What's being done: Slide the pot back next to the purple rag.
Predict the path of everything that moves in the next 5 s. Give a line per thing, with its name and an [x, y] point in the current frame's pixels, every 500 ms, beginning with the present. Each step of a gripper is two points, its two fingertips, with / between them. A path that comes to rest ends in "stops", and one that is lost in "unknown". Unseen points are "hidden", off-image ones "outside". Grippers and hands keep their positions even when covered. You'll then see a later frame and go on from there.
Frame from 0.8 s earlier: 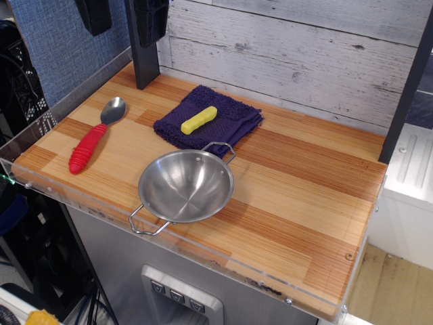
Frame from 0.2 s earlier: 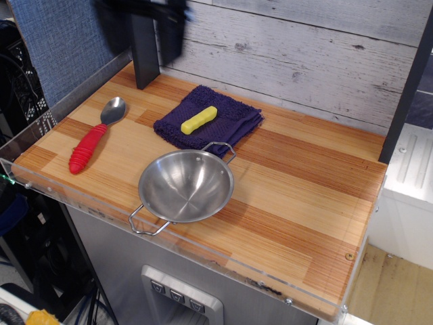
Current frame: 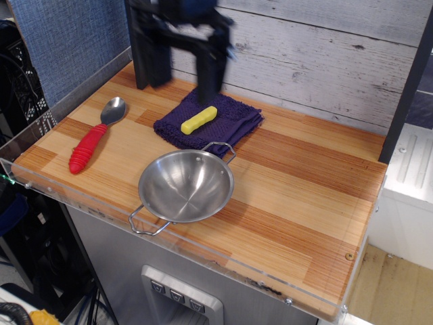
steel pot with two handles: [186, 186] [186, 186] [186, 186] [187, 186] [190, 186] [191, 175] [167, 156] [205, 128] [267, 132] [270, 153] [268, 156]
black robot gripper: [159, 84]/[207, 101] [179, 141]/[224, 164] [193, 179]/[236, 207] [198, 191]/[239, 218] [212, 201]/[244, 223] [213, 193]/[228, 205] [186, 157]/[197, 167] [227, 119]/[237, 127] [294, 134]/[305, 142] [294, 161]/[305, 169] [289, 166]/[301, 175]

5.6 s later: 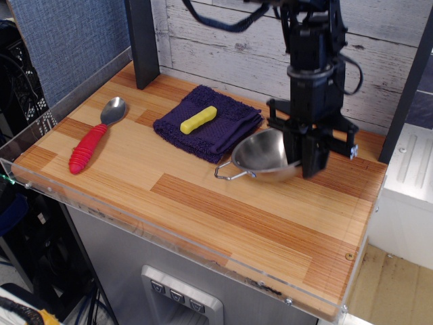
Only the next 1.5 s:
steel pot with two handles: [273, 154] [286, 166] stops
black robot gripper: [294, 166]/[309, 177] [278, 145]/[314, 160] [239, 72]/[294, 91] [189, 35]/[254, 53]

